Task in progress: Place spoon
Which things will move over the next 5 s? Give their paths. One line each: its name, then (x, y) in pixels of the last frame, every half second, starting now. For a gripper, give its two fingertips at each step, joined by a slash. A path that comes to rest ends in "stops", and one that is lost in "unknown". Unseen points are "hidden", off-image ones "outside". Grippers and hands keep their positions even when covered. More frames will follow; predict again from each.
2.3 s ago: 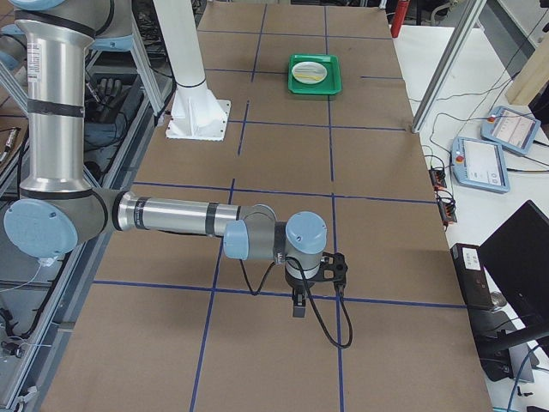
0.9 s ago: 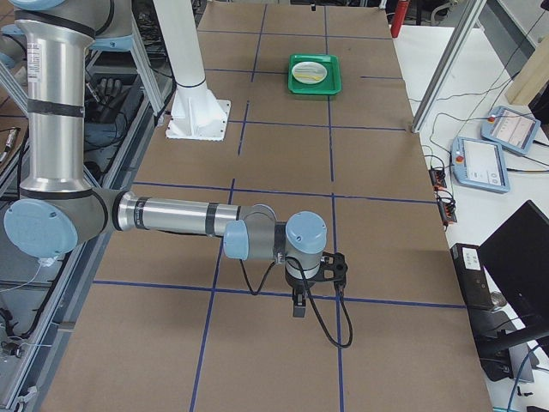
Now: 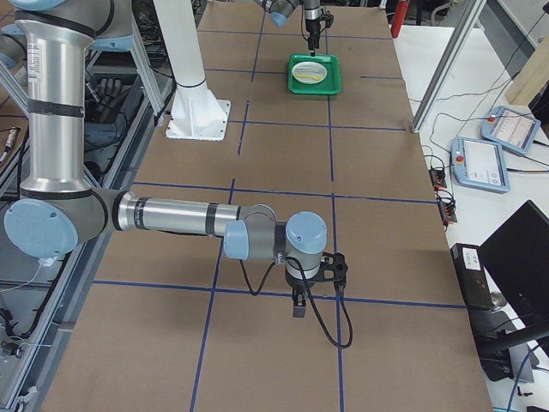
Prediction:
right gripper: (312, 56)/(312, 53) (313, 66)/(313, 64) (312, 71)/(312, 69) (311, 75)/(311, 73) (311, 77)/(311, 75) (310, 78)/(310, 75) (309, 78)/(309, 77) (308, 78)/(308, 76) (309, 76)/(309, 74) (309, 78)/(309, 76) (311, 86)/(311, 84)

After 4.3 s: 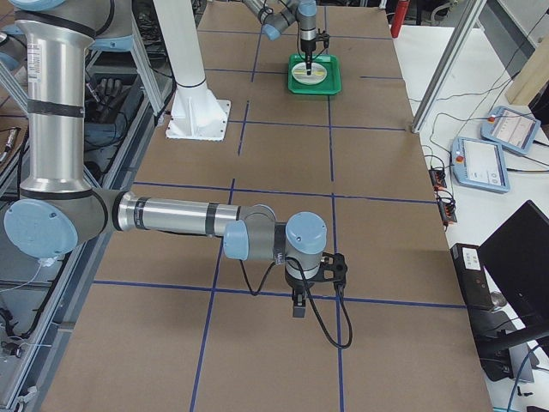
yellow plastic spoon: (309, 74) (310, 82) (312, 88) stops
right gripper: (309, 75)/(309, 73) (310, 83)/(310, 81) (312, 89)/(312, 87) (314, 89)/(314, 86) (317, 70)/(317, 67) (321, 48)/(321, 45) (324, 26)/(324, 22) outside outside outside outside

